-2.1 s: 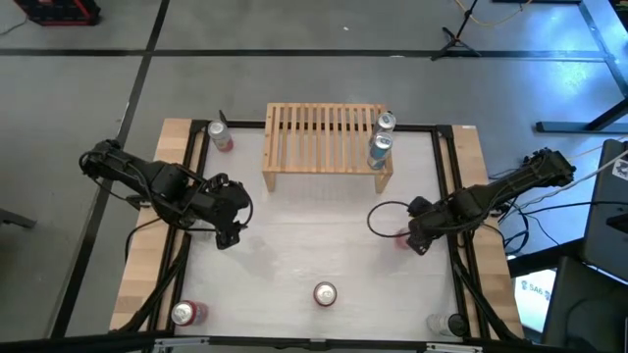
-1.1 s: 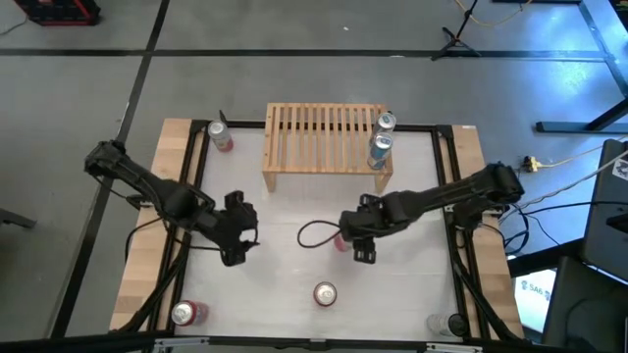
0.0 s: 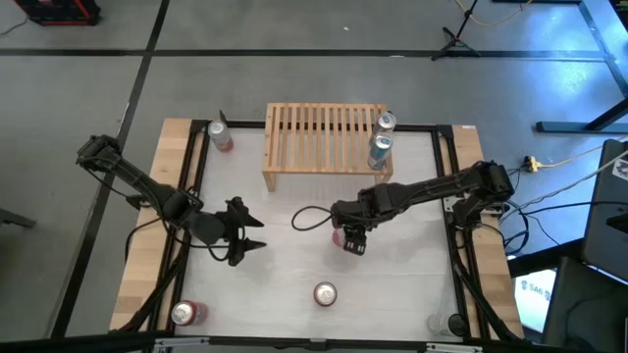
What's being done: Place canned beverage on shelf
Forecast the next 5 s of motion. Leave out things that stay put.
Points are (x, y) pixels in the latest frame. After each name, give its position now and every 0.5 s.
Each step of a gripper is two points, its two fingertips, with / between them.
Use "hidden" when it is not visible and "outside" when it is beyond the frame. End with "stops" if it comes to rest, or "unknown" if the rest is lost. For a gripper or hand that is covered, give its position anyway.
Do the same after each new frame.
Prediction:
robot's left gripper: (265, 227)/(266, 245) (265, 225)/(267, 243) (265, 225)/(267, 242) (265, 223)/(267, 241) (265, 225)/(267, 243) (266, 224)/(268, 243) (272, 223)/(273, 241) (303, 225)/(305, 242) (342, 218)/(347, 236) (348, 211)/(354, 229) (347, 206)/(357, 228)
robot's right gripper: (351, 236)/(356, 221) (349, 234)/(354, 218) (350, 228)/(355, 213) (352, 228)/(357, 213) (348, 230)/(353, 212) (342, 236)/(348, 215) (344, 231)/(349, 206) (383, 231)/(387, 204) (403, 252)/(404, 226) stops

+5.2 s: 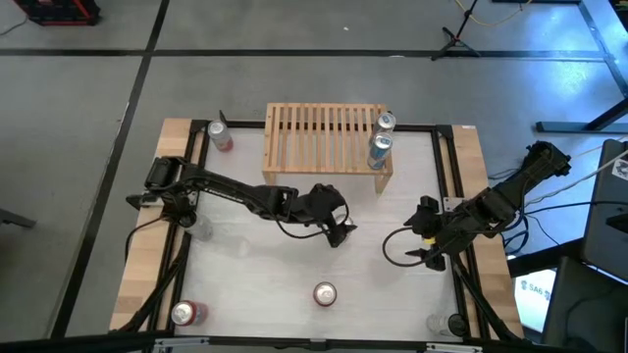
silver and red beverage can: (341, 228) (341, 228) (341, 227) (341, 227) (341, 227) (343, 200) (344, 173) (345, 145) (348, 136) stops
robot's left gripper: (345, 207)/(355, 230) (342, 208)/(347, 232) (342, 211)/(348, 234) (345, 214)/(352, 235) (345, 217)/(352, 233) (347, 216)/(354, 232) (347, 167)/(356, 185) (346, 134)/(354, 150) (351, 120)/(357, 135) (356, 124)/(362, 140) (357, 124)/(364, 142)
robot's right gripper: (406, 253)/(405, 226) (406, 254)/(406, 228) (405, 254)/(405, 228) (403, 252)/(404, 226) (402, 249)/(403, 223) (402, 250)/(403, 224) (401, 242)/(403, 215) (399, 227)/(406, 202) (397, 222)/(407, 200) stops

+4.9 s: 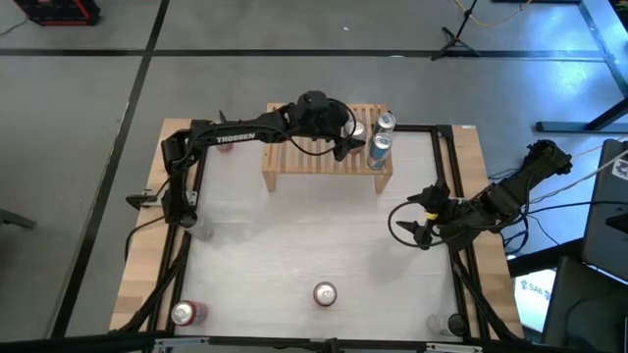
robot's left gripper: (358, 124)/(364, 141) (357, 118)/(365, 138) (340, 109)/(346, 132) (307, 178)/(317, 204) (242, 163)/(265, 176) (219, 123)/(244, 131) (210, 113)/(234, 120) (206, 116)/(229, 125) (203, 124)/(226, 131) (207, 128)/(229, 134) (210, 131)/(232, 137)

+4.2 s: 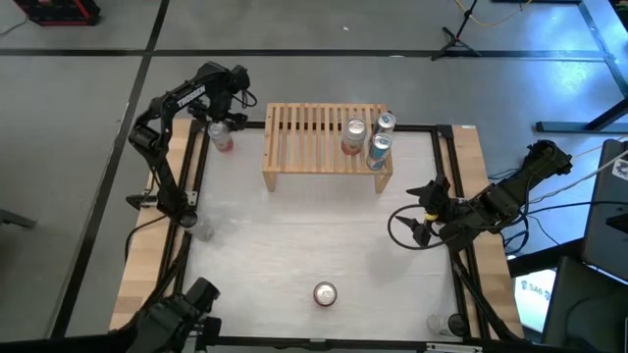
silver and red beverage can: (221, 136) (222, 137) (223, 137) (225, 136) (231, 134) (257, 157) (309, 208) (336, 222) (342, 236) hidden hidden
robot's left gripper: (205, 126)/(227, 133) (208, 128)/(230, 133) (212, 132)/(233, 138) (214, 133)/(229, 138) (218, 129)/(234, 134) (241, 149)/(255, 154) (289, 199)/(303, 211) (320, 213)/(333, 226) (327, 228)/(339, 242) stops
robot's right gripper: (396, 217)/(407, 193) (396, 216)/(407, 193) (396, 216)/(407, 193) (397, 215)/(409, 191) (399, 214)/(410, 190) (400, 216)/(409, 191) (400, 226)/(406, 200) (391, 247)/(393, 221) (379, 249)/(383, 227) (354, 245)/(354, 244) (349, 244)/(349, 244)

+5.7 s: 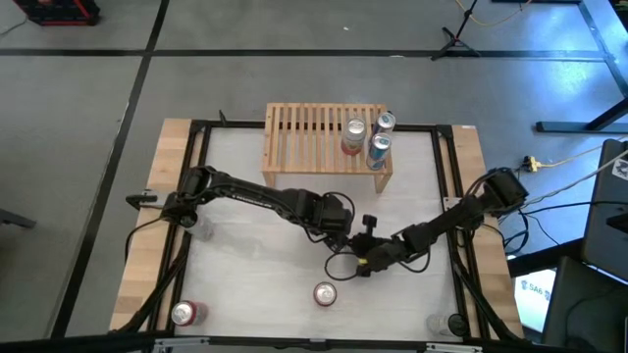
silver and red beverage can: hidden hidden (318, 237) (318, 237) (317, 237) (317, 237) (317, 237) (318, 236) (313, 243) (304, 256) (301, 257)
robot's left gripper: (321, 222)/(334, 234) (311, 225)/(324, 238) (312, 224)/(327, 240) (311, 220)/(325, 238) (288, 218)/(294, 241) (288, 230)/(289, 252) (297, 232)/(297, 253) (312, 219)/(313, 241) (324, 222)/(325, 243) (315, 227)/(320, 247) (292, 248)/(306, 262)
robot's right gripper: (344, 242)/(344, 242) (346, 247)/(346, 247) (346, 248)/(346, 247) (345, 249)/(345, 249) (342, 245)/(342, 245) (324, 239)/(328, 227) (323, 246)/(331, 223) (337, 261)/(342, 240) (343, 264)/(349, 243) stops

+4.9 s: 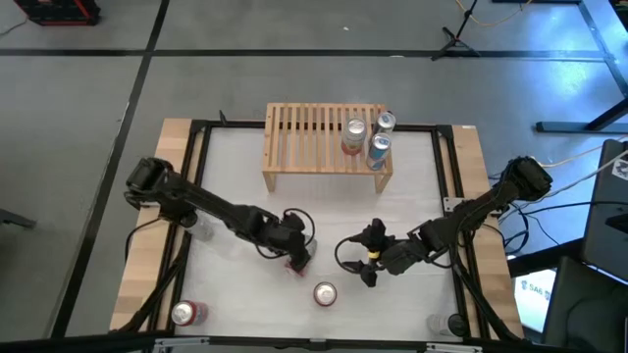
silver and red beverage can: (300, 258) (304, 252) (317, 230) (313, 214) (316, 208) (319, 212) (318, 215) (318, 219) (316, 217) (315, 207) (316, 206)
robot's left gripper: (292, 245)/(306, 258) (295, 249)/(307, 261) (311, 226)/(319, 242) (312, 204)/(317, 227) (314, 200)/(319, 223) (300, 209)/(300, 238) (318, 211)/(313, 236) (329, 223)/(321, 242) (318, 204)/(322, 223) (320, 198)/(324, 219) (322, 196)/(326, 217)
robot's right gripper: (343, 262)/(349, 241) (344, 265)/(350, 243) (344, 260)/(348, 235) (318, 224)/(326, 197) (307, 211)/(313, 190) (314, 219)/(313, 197) (316, 232)/(308, 210) (317, 237)/(307, 215) (327, 227)/(327, 205) (315, 235)/(319, 213) (311, 233)/(315, 207)

